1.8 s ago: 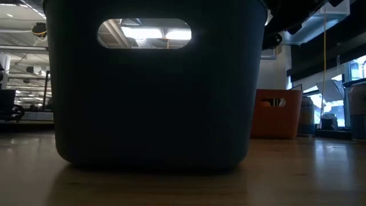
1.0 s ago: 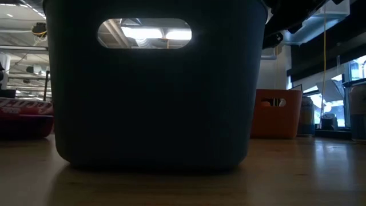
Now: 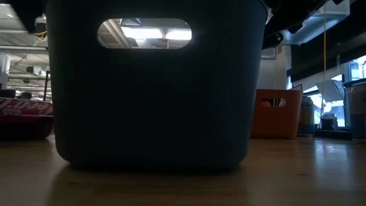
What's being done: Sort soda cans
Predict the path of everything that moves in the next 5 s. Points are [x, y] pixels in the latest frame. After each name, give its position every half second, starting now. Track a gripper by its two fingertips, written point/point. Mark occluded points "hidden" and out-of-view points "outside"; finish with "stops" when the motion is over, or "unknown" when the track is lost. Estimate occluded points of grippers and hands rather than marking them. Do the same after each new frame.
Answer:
red Coca-Cola can: [18, 118] [18, 119] [17, 119] [18, 111] [21, 71] [23, 5] hidden hidden hidden hidden hidden
left gripper: [30, 33]/[42, 17] [14, 74]/[28, 62] [0, 112]/[14, 104] [2, 110]/[14, 106] [6, 81]/[18, 77] [21, 25]/[31, 18] outside outside outside outside outside
right gripper: [233, 59]/[238, 62] [232, 58]/[238, 61] [231, 57]/[237, 60] [230, 52]/[235, 55] [228, 45]/[233, 48] [224, 24]/[230, 27] outside outside outside outside outside

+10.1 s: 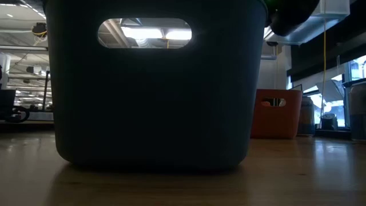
red Coca-Cola can: hidden hidden hidden hidden [168, 22] [170, 35] hidden hidden hidden hidden hidden
dark teal plastic bin: [154, 83] [154, 83] [154, 83] [154, 83] [154, 83] [155, 83] [158, 83] [161, 83] [142, 84] [116, 86] [116, 86]
left gripper: outside outside outside outside [160, 20]/[175, 16] [157, 44]/[178, 36] [158, 47]/[180, 40] [160, 50]/[181, 44] outside outside outside

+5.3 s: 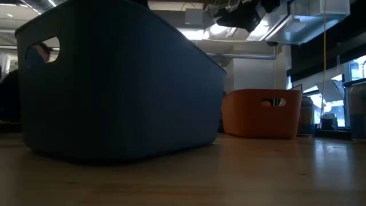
right gripper: [217, 23]/[215, 16] [217, 23]/[215, 16] [217, 23]/[215, 16] [218, 25]/[214, 16] [218, 26]/[214, 16] [218, 26]/[214, 16] [217, 25]/[214, 16] [211, 42]/[222, 23] [209, 39]/[216, 18] stops

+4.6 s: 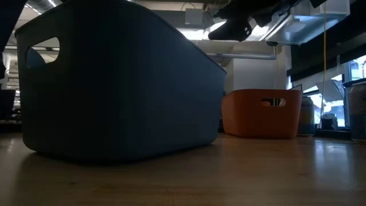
right gripper: [209, 37]/[214, 17] [208, 37]/[214, 16] [209, 37]/[214, 16] [209, 37]/[214, 17] [209, 37]/[214, 17] [209, 37]/[214, 16] [208, 37]/[214, 16] [208, 37]/[214, 16] [216, 36]/[223, 17] [223, 35]/[233, 19] [228, 39]/[234, 31]

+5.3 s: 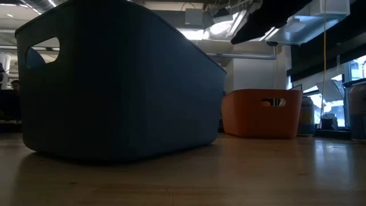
left gripper: outside outside outside outside outside [163, 57]/[152, 54] [172, 60]/[161, 57] [181, 62]/[170, 60] [188, 63]/[177, 60] [194, 63]/[183, 60] [194, 63]/[183, 60]
right gripper: [231, 42]/[234, 40] [219, 37]/[221, 25] [206, 32]/[208, 11] [206, 38]/[208, 19] [220, 56]/[222, 48] [229, 67]/[230, 64] [227, 66]/[229, 62] [226, 65]/[228, 61] [224, 64]/[226, 60] stops

